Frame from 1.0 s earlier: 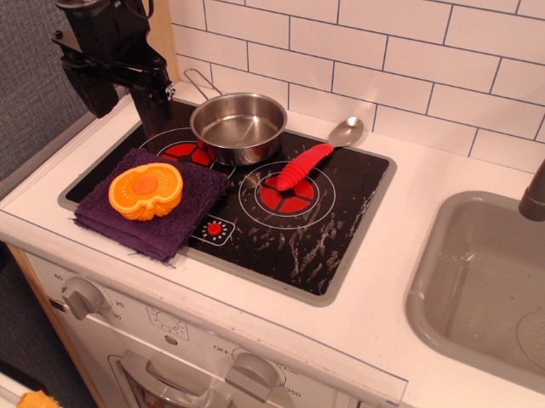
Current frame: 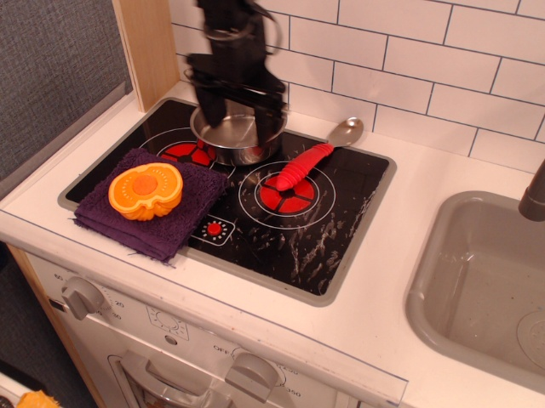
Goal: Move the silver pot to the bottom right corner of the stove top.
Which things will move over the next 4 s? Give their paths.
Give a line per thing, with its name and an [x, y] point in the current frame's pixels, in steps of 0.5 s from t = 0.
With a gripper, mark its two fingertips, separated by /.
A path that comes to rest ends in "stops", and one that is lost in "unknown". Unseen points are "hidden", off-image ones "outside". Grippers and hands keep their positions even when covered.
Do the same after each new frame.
silver pot: [238, 127] [237, 127] [235, 127] [228, 127] [234, 105] [250, 159] [247, 225] [244, 241] [243, 253]
black robot gripper: [215, 126]/[266, 144] [245, 132]/[283, 150] [255, 143]/[278, 157] [255, 142]/[269, 156] [265, 111]/[278, 125] [279, 176]/[294, 193] [276, 254]/[290, 274] [271, 275]/[284, 295] [270, 291]/[284, 314]

